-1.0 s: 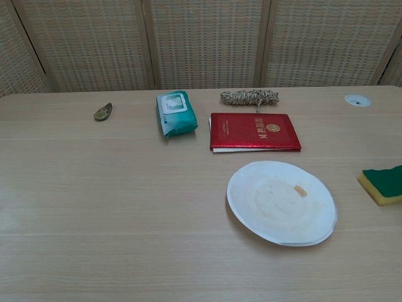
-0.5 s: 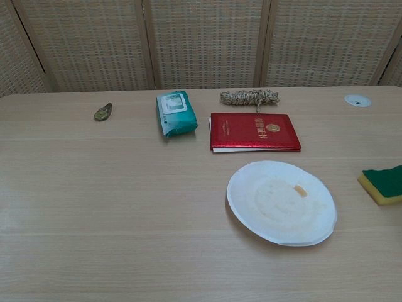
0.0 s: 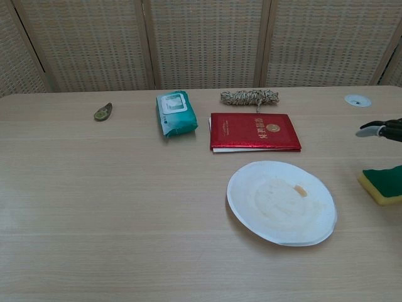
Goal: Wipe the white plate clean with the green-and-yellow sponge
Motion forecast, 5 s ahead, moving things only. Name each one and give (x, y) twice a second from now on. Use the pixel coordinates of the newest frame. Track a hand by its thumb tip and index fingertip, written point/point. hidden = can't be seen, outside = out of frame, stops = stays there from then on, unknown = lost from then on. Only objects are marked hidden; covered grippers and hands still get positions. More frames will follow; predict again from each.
green-and-yellow sponge: (391, 184) (391, 184) (392, 182) (366, 171) (312, 155) (289, 172) (285, 183) (293, 190) (291, 178) (306, 174) (298, 182)
white plate: (282, 203) (282, 203) (282, 203) (282, 203) (282, 203) (282, 203) (282, 203) (291, 206) stops
five-fingered robot hand: (401, 179)/(356, 135) (400, 200)/(344, 158) (392, 199)/(356, 170) (359, 186)/(337, 161) (303, 167)/(285, 141) (278, 181)/(263, 157) (273, 191)/(259, 167) (278, 198)/(266, 175) (277, 182)/(268, 159) (293, 174)/(286, 150) (284, 182)/(278, 160)

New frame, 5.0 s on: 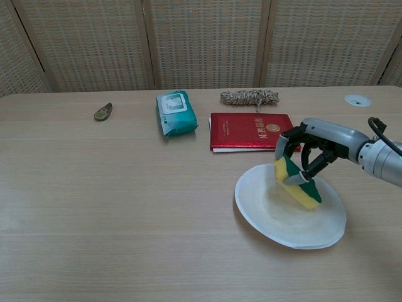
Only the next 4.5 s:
green-and-yellow sponge: (298, 182) (302, 188) (299, 183) (303, 184) (310, 192) (309, 193) (313, 170) (330, 147) (336, 159) (334, 161)
five-fingered robot hand: (284, 182)/(278, 160) (286, 187)/(281, 166) (284, 182)/(278, 159) (289, 184)/(282, 161) (294, 193)/(286, 171) (292, 195)/(284, 174) (297, 173)/(289, 151) (318, 155)/(304, 132) (335, 161)/(309, 126) (338, 150)/(308, 101)

